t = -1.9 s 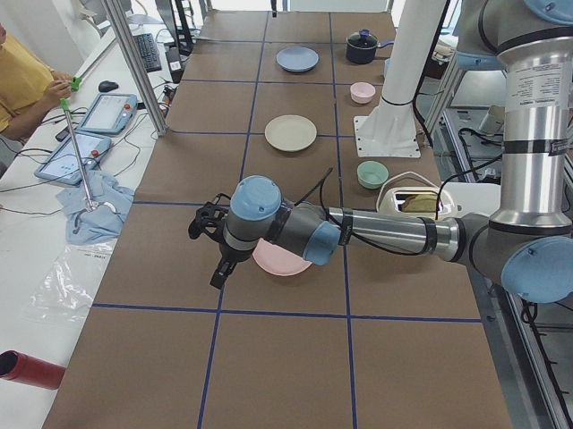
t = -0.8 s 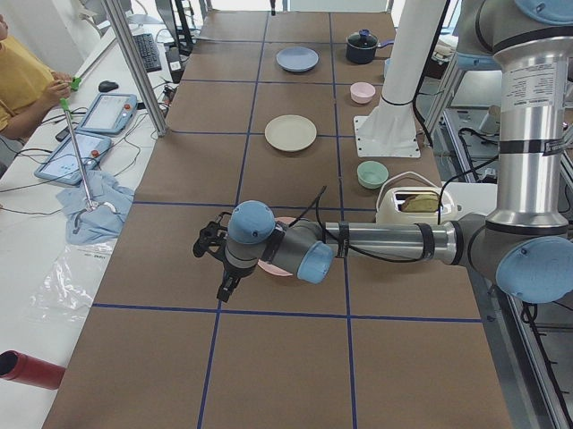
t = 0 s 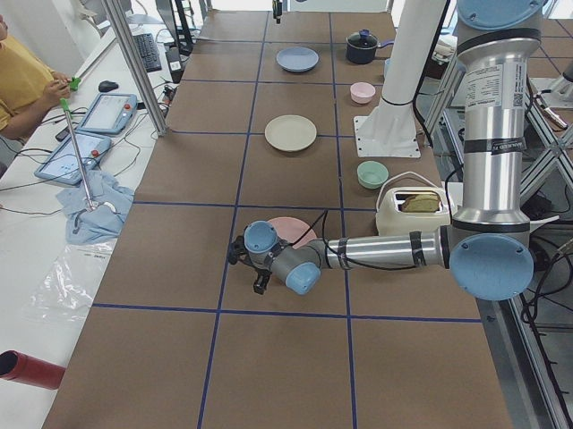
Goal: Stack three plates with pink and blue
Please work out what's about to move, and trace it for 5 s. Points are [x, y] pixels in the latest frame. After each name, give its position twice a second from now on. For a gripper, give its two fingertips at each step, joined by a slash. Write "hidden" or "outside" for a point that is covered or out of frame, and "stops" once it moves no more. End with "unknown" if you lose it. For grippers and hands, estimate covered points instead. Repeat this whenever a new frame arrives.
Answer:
pink plate: [285, 246] [285, 246] [283, 199] [281, 147] [285, 115] [289, 128] stops
robot's left gripper: [264, 287]/[274, 264] [270, 284]/[274, 273] [276, 249]/[277, 248] [270, 174]/[270, 172] [282, 138]/[282, 137] [288, 141]/[288, 137] [282, 142]/[281, 122] [275, 137]/[274, 116] stops
robot's right gripper: [281, 25]/[278, 20] [281, 26]/[278, 22] [281, 27]/[278, 23] [283, 39]/[281, 34] [286, 41]/[284, 37] [287, 41]/[284, 37] [290, 44]/[287, 39] [297, 46]/[295, 41] [299, 52]/[297, 46] [300, 53]/[299, 49] [300, 52]/[300, 51]

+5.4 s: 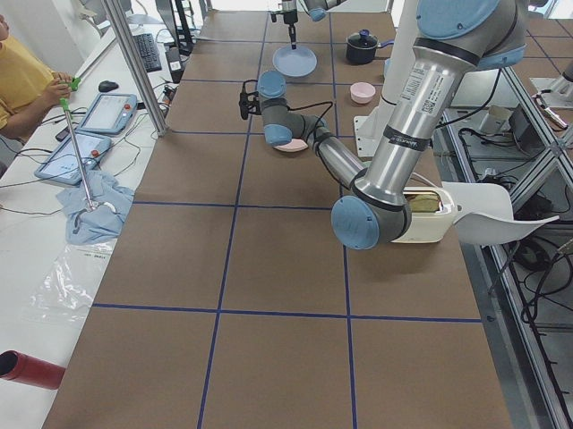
blue plate: [295, 61] [293, 82] [292, 103] [291, 120] [291, 124] [290, 129] stops
robot's left gripper: [270, 132]/[269, 110] [263, 128]/[262, 104] [260, 125]/[259, 101] [260, 125]/[259, 101] [260, 126]/[259, 102] [251, 147]/[255, 123] [213, 203]/[226, 181] [186, 241]/[204, 218] [188, 256]/[206, 232] [195, 259]/[212, 233] [199, 255]/[217, 230]
robot's right gripper: [297, 50]/[297, 50] [286, 59]/[286, 59] [290, 94]/[291, 94] [296, 108]/[297, 108] [294, 105]/[298, 103] [278, 83]/[283, 79] [273, 45]/[275, 39] [276, 23]/[276, 16] [277, 21]/[277, 14] [275, 22]/[275, 16] [275, 27]/[274, 20]

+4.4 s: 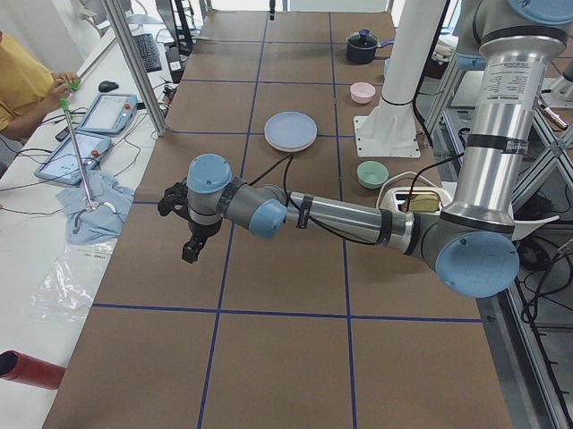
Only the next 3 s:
robot's left gripper: [194, 258]/[212, 233] [198, 256]/[216, 231] [201, 253]/[219, 228] [201, 252]/[219, 227] [202, 249]/[220, 224] [202, 240]/[221, 216] [202, 236]/[221, 213]
robot's right gripper: [275, 21]/[275, 15] [275, 24]/[274, 18] [274, 34]/[272, 26] [279, 34]/[277, 29] [276, 31]/[274, 25] [276, 28]/[273, 22] [277, 25]/[275, 19]

